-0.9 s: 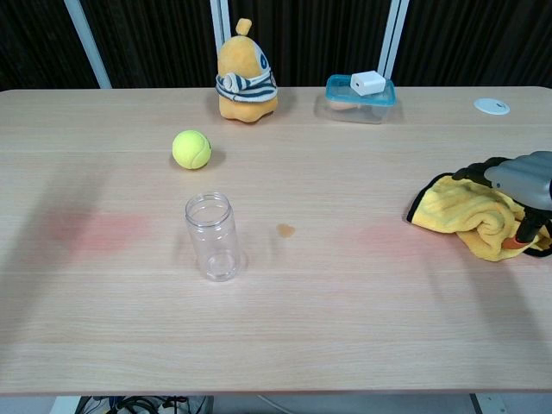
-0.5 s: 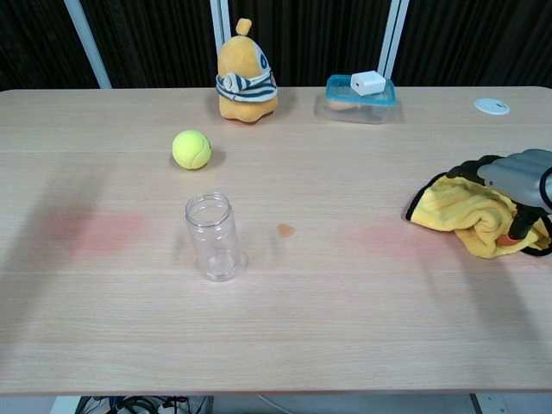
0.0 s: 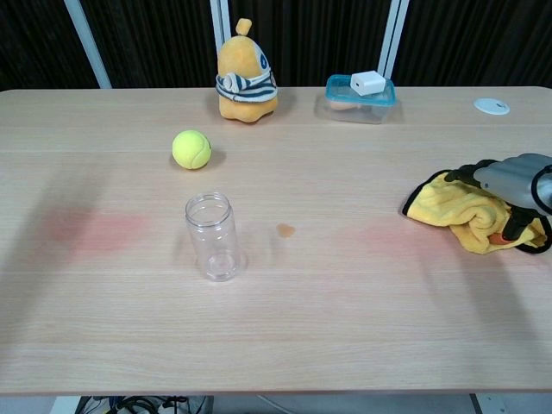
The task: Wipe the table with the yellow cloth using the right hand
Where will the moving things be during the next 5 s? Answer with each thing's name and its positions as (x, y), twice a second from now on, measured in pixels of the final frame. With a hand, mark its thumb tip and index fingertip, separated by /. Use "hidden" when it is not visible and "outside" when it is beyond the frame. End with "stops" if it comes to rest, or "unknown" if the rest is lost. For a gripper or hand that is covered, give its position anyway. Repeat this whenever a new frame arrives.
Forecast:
yellow cloth with black trim: (475, 210) (477, 214) (456, 211) (383, 218) (318, 232) (285, 234) (309, 224) (337, 214) (293, 237) (279, 240) (338, 209)
clear plastic jar: (213, 237) (213, 237) (213, 237) (213, 237) (213, 237) (213, 237) (213, 237) (213, 237) (204, 244) (199, 248) (199, 248)
five-fingered robot hand: (491, 239)/(446, 179) (482, 224)/(452, 186) (457, 209)/(436, 183) (388, 215)/(367, 188) (324, 230)/(303, 204) (290, 233)/(269, 209) (317, 224)/(295, 201) (344, 216)/(323, 193) (299, 238)/(277, 215) (287, 240)/(265, 217) (345, 210)/(326, 188)

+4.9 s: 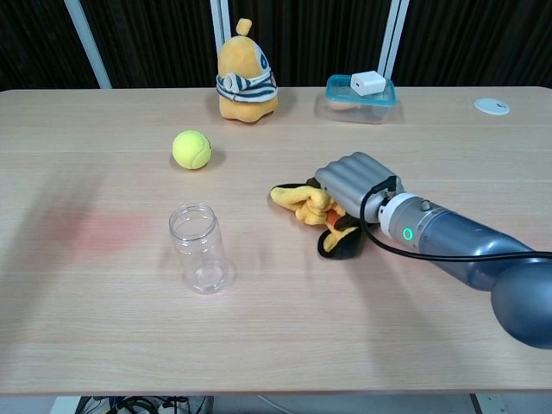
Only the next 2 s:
yellow cloth with black trim: (323, 214) (398, 190) (463, 146) (456, 189) (456, 189)
five-fingered robot hand: (330, 215)/(310, 193) (405, 189)/(386, 168) (470, 143)/(449, 117) (534, 160)/(503, 70) outside

